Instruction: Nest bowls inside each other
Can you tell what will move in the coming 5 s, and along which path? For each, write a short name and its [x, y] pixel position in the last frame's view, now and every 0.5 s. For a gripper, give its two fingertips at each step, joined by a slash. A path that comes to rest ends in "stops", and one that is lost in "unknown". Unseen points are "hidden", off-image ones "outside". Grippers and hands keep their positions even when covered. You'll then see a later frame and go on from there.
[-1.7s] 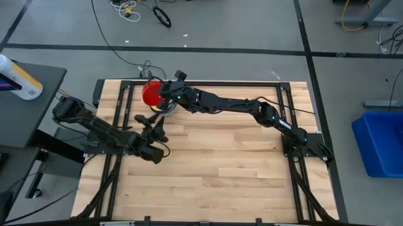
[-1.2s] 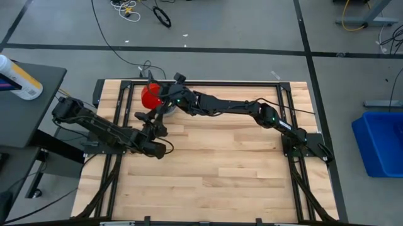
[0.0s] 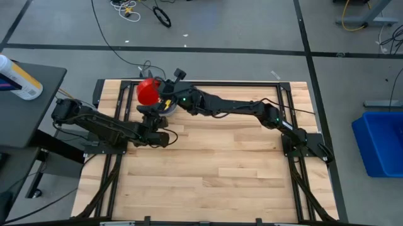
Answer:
red bowl: [149, 92] [164, 96] [176, 102] [174, 118] [169, 134] [174, 124] [173, 121] [173, 120] [171, 120] [166, 112] [166, 93]
robot's left gripper: [155, 99]/[158, 103] [156, 101]/[158, 103] [152, 101]/[155, 105] [148, 99]/[153, 103] [164, 109]/[168, 116] [163, 109]/[166, 116] [166, 114]/[169, 122] [165, 109]/[167, 112] [166, 107]/[166, 107] [161, 102]/[162, 102] [161, 87]/[162, 87]
robot's right gripper: [156, 80]/[156, 80] [167, 67]/[167, 67] [181, 94]/[181, 94] [181, 105]/[181, 105] [170, 121]/[170, 121] [176, 113]/[177, 113] [176, 110]/[176, 110] [176, 111]/[176, 111] [174, 113]/[176, 108] [180, 114]/[185, 102] [202, 123]/[207, 113]

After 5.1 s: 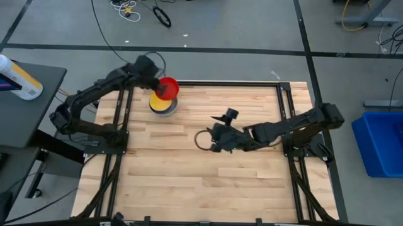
red bowl: [167, 89] [161, 97] stops
robot's left gripper: [160, 85]/[161, 85] [152, 93]/[153, 93] [154, 98]/[155, 98] [151, 89]/[157, 91] [162, 93]/[164, 100] [150, 134]/[148, 142] [156, 137]/[155, 145] [156, 135]/[156, 143] [156, 135]/[156, 143] [157, 137]/[156, 144] [156, 128]/[157, 134]
robot's right gripper: [207, 128]/[212, 117] [217, 142]/[222, 132] [218, 147]/[223, 136] [218, 147]/[223, 137] [220, 157]/[222, 147] [244, 173]/[243, 163] [258, 168]/[255, 160] [270, 189]/[264, 182] [280, 179]/[273, 172] [259, 149]/[258, 141] [252, 132]/[252, 124]

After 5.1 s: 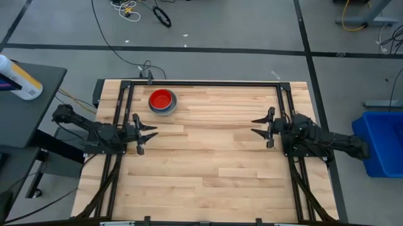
robot's left gripper: [157, 127]/[158, 133] [156, 153]/[154, 158] [149, 164]/[146, 168] [159, 148]/[158, 152] [157, 140]/[155, 144] [154, 140]/[152, 144] [154, 139]/[152, 144] [154, 138]/[152, 143] [153, 137]/[151, 142] [155, 138]/[153, 142] [157, 137]/[155, 141]

